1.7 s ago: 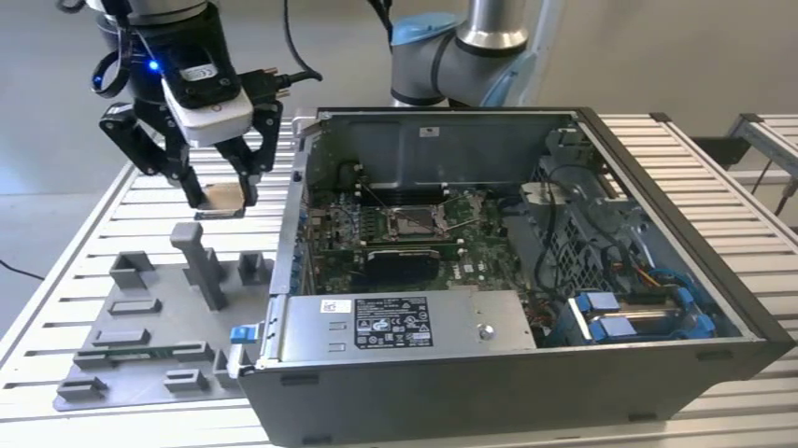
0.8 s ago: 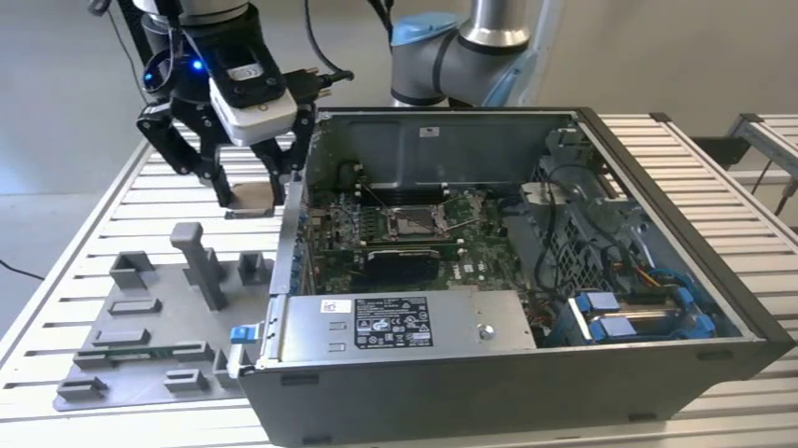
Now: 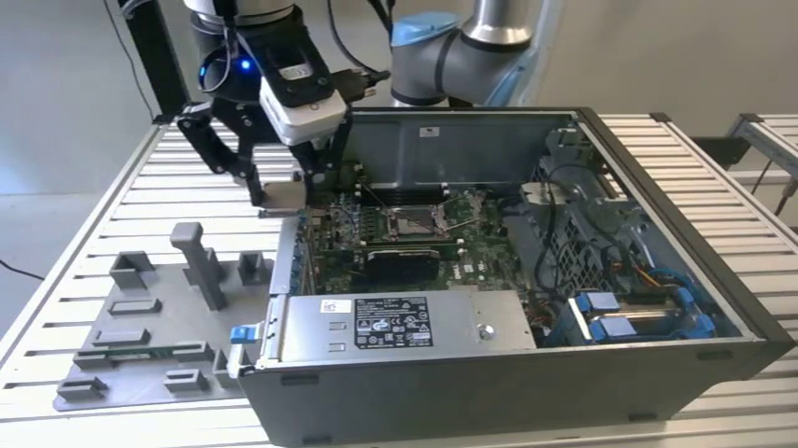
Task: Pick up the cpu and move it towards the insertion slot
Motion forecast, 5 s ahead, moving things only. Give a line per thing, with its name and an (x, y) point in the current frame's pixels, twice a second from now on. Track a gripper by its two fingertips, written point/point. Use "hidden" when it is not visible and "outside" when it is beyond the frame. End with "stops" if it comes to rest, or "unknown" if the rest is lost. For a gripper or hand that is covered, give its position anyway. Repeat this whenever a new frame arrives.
square metallic CPU: (283, 198) (307, 197) (330, 196) (354, 195) (376, 195) (399, 194) (421, 193) (439, 193) (439, 193) (438, 189) (436, 182)
black two-finger gripper: (258, 203)/(309, 202) (281, 203)/(333, 202) (304, 203)/(356, 202) (328, 203)/(380, 201) (351, 202)/(402, 201) (374, 201)/(424, 200) (397, 200)/(446, 199) (414, 199)/(464, 199) (414, 199)/(464, 199) (414, 194)/(462, 194) (413, 187)/(460, 187)

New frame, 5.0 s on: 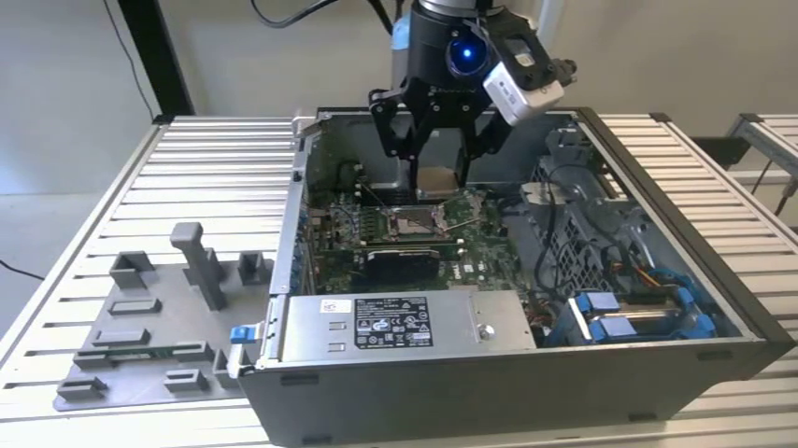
square metallic CPU: (436, 182) (435, 177) (433, 173) (431, 168) (430, 164) (429, 159) (427, 154) (425, 148) (424, 142) (422, 136) (420, 132)
black two-finger gripper: (413, 187)/(460, 187) (411, 183)/(458, 183) (410, 178)/(457, 178) (409, 174)/(455, 174) (408, 169)/(453, 169) (406, 165)/(450, 165) (405, 159)/(448, 159) (403, 154)/(446, 154) (402, 148)/(444, 148) (401, 143)/(442, 143) (400, 139)/(440, 139)

